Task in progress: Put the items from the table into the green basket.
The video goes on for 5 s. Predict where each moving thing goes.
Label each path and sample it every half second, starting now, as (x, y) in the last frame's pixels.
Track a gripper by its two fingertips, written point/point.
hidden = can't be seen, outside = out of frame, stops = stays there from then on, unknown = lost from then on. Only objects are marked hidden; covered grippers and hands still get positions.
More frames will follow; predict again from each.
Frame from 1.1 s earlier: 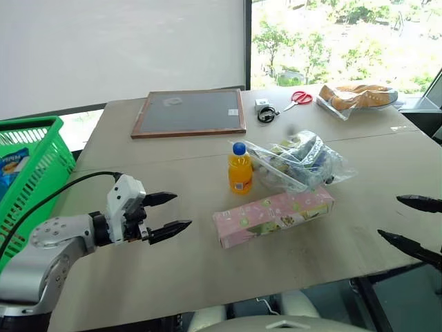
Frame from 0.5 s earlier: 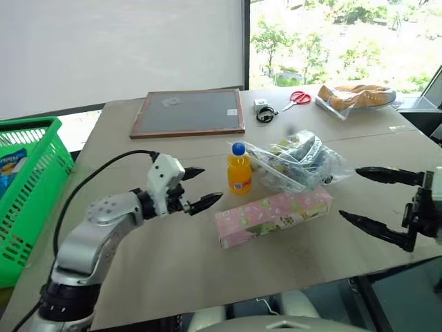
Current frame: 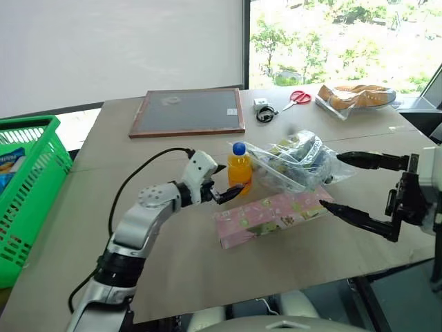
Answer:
orange drink bottle with blue cap: (239, 169) (232, 162) (163, 125) (37, 74) hidden hidden hidden hidden hidden hidden hidden
clear plastic bag of items: (297, 163) (290, 161) (279, 161) (292, 164) (293, 163) (287, 164) (281, 164) (281, 162) (303, 143) (349, 125) (360, 136)
left gripper: (227, 166)/(245, 185) (227, 159)/(242, 174) (160, 128)/(179, 139) (36, 84)/(59, 89) outside outside (179, 135)/(202, 154) (212, 179)/(229, 205) (216, 181)/(233, 209) (221, 178)/(238, 206) (226, 178)/(241, 208)
right gripper: (336, 156)/(318, 201) (330, 164)/(313, 207) (291, 151)/(278, 194) (208, 100)/(197, 141) (178, 76)/(164, 119) (206, 88)/(189, 122) (262, 144)/(249, 168) (276, 166)/(269, 189) (294, 148)/(288, 165) (335, 126)/(330, 143) (352, 136)/(342, 158)

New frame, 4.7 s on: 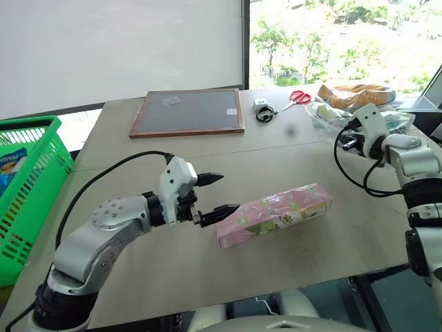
clear plastic bag of items: (360, 129) (359, 140) (355, 146) (347, 143) (340, 140) (340, 140) (337, 140) (331, 138) (341, 138) (371, 150) (385, 157)
long pink box: (274, 215) (274, 215) (271, 214) (264, 212) (258, 207) (259, 207) (257, 207) (241, 195) (188, 138) (62, 127) (0, 138)
left gripper: (224, 176)/(240, 205) (227, 179)/(242, 209) (234, 188)/(245, 221) (247, 194)/(256, 224) (253, 195)/(262, 219) (256, 192)/(265, 215) (256, 191)/(264, 212) (239, 182)/(249, 197) (181, 136)/(197, 142) outside outside
right gripper: (347, 127)/(341, 143) (355, 143)/(343, 167) (366, 180)/(358, 218) (370, 196)/(364, 240) (372, 198)/(364, 242) (373, 197)/(363, 240) (374, 194)/(362, 236) (362, 181)/(350, 223) (307, 133)/(291, 167) (219, 91)/(205, 124) (186, 74)/(173, 112)

